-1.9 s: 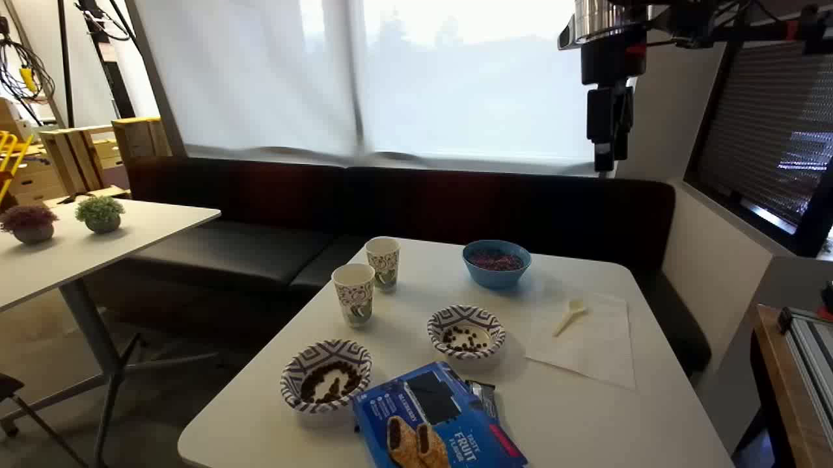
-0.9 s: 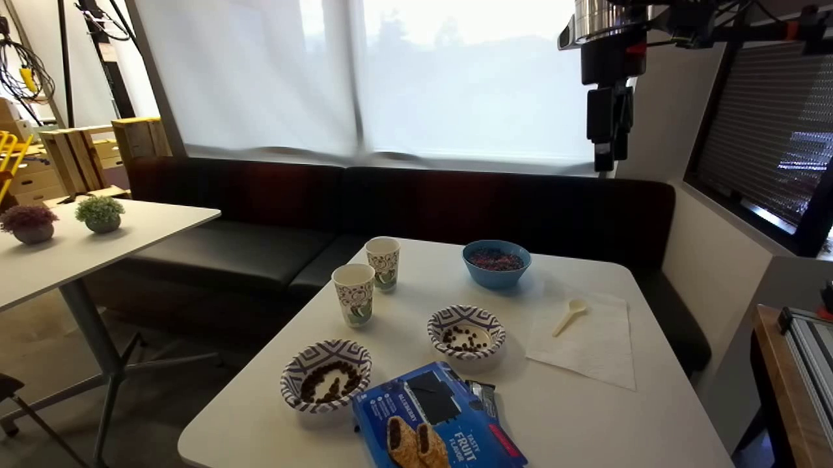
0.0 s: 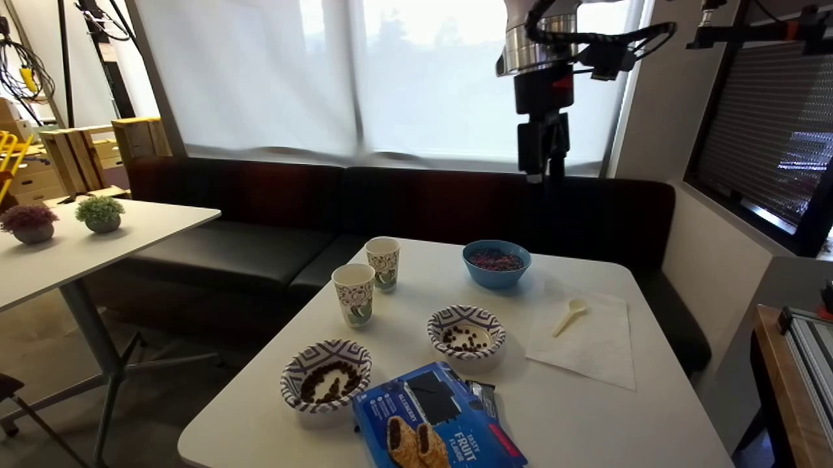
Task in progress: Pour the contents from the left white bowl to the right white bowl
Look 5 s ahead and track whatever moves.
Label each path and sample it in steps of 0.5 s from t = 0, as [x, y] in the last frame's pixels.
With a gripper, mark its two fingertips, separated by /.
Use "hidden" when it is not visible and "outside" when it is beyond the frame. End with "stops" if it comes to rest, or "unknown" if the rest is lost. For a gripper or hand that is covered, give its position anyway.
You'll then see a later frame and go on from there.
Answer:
gripper: [557, 183]/[541, 199] [479, 224]/[451, 247] [426, 264]/[404, 302] [391, 286]/[372, 330] [382, 284]/[362, 327] [354, 304]/[328, 346] [345, 330]/[316, 373] [340, 341]/[310, 386] [329, 348]/[298, 395] stops

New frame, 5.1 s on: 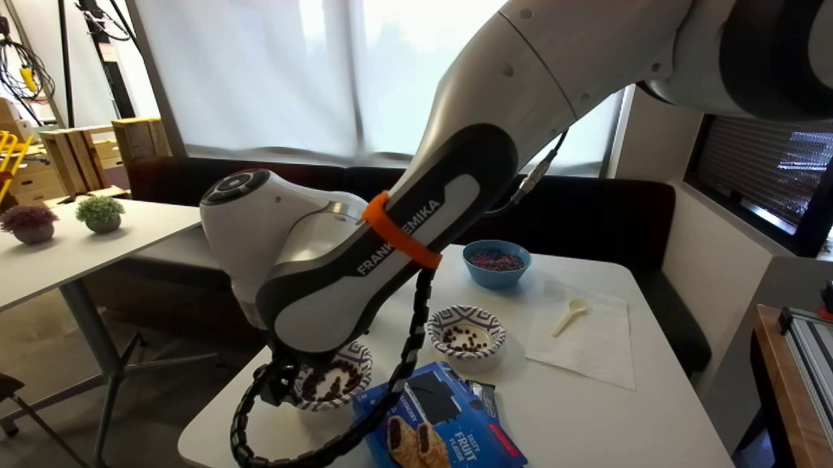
white patterned paper bowl: [327, 374] [327, 374] [327, 374] [328, 373] [331, 371] [331, 369] [331, 369] [333, 367] [334, 364] [337, 361] [339, 357]
brown cereal pieces: [332, 381] [332, 381] [332, 381] [332, 379] [333, 377] [335, 376] [335, 376] [336, 373] [338, 371] [341, 368] [343, 364]
gripper: [326, 350]/[296, 397] [329, 346]/[299, 393] [327, 346]/[297, 392] [326, 349]/[296, 396] [328, 350]/[298, 397] [322, 346]/[290, 392] [326, 353]/[293, 402] [332, 361]/[302, 411] [329, 369]/[313, 396] stops

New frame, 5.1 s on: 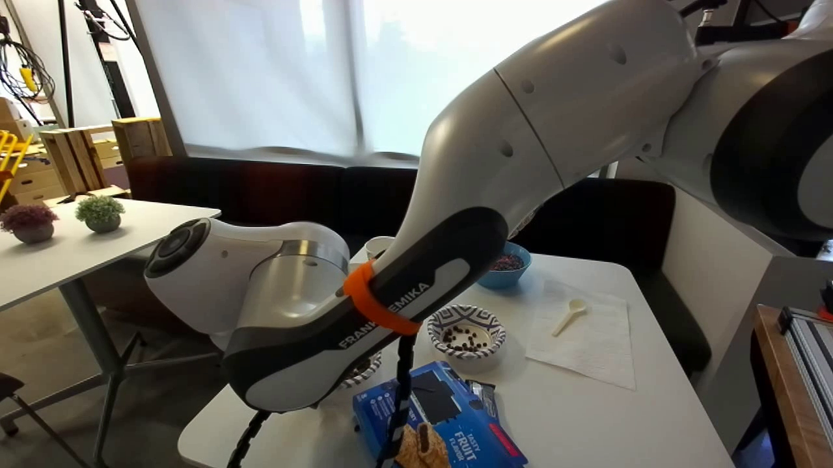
white patterned paper bowl: [340, 356] [335, 353] [322, 338] [339, 329] [367, 323] [406, 321] [445, 321] [461, 324] [456, 323] [455, 320] [458, 311]
brown cereal pieces: [344, 363] hidden [321, 346] [341, 340] [369, 331] hidden hidden hidden hidden [456, 326] [456, 317]
gripper: [327, 375]/[320, 390] [315, 376]/[314, 377] [297, 361]/[296, 362] [295, 357]/[294, 359] [335, 356]/[334, 357] [376, 322]/[375, 324] [435, 337]/[435, 338] [444, 336]/[443, 338] [440, 340]/[439, 341] [437, 341]/[437, 343] [444, 325]/[443, 326]

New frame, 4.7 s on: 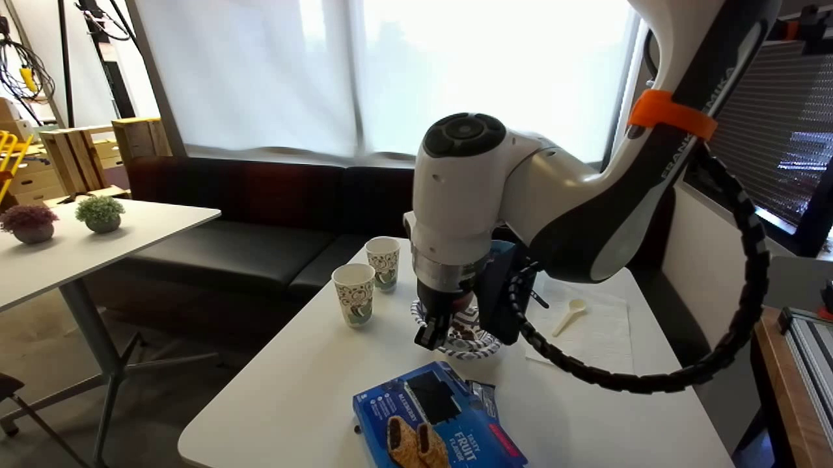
white patterned paper bowl: [454, 319] [459, 308] [459, 303] [457, 303] [448, 299] [438, 297] [435, 304] [442, 302] [443, 295] [440, 287] [432, 269]
gripper: [438, 339]/[437, 340] [444, 318]/[444, 319] [446, 312]/[445, 313] [445, 312]/[444, 313] [436, 307]/[435, 307] [427, 302]/[426, 303] [429, 310]/[428, 311] [438, 307]/[437, 308] [442, 298]/[441, 298] [441, 298]/[441, 299] [431, 274]/[430, 274]

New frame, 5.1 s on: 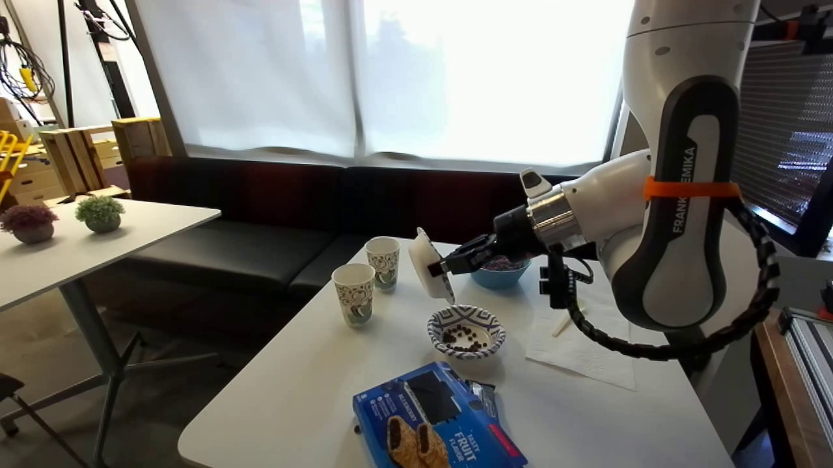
white patterned paper bowl: [431, 266] [430, 269] [431, 269] [433, 269] [435, 269] [444, 277] [454, 285] [463, 290] [465, 286] [467, 282] [470, 276]
gripper: [430, 273]/[430, 273] [431, 276]/[430, 277] [426, 275]/[425, 275] [426, 269]/[425, 269] [438, 271]/[437, 271] [455, 297]/[455, 297] [464, 306]/[464, 307] [474, 294]/[474, 295] [479, 295]/[479, 296] [483, 294]/[484, 295] [485, 290]/[485, 291]

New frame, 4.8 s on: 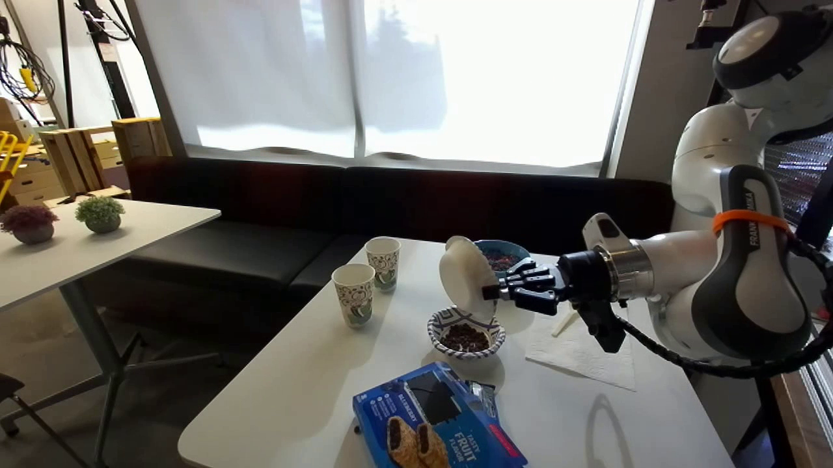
white patterned paper bowl: [469, 279] [471, 272] [473, 264] [474, 269] [475, 275] [470, 280] [461, 283] [462, 280] [460, 284] [452, 280] [404, 285]
gripper: [483, 293]/[484, 294] [486, 286]/[487, 287] [490, 281]/[490, 282] [489, 281]/[490, 282] [484, 289]/[484, 290] [470, 291]/[469, 292] [461, 299]/[461, 300] [465, 295]/[465, 296] [463, 300]/[463, 301] [460, 297]/[460, 298] [441, 331]/[442, 333]

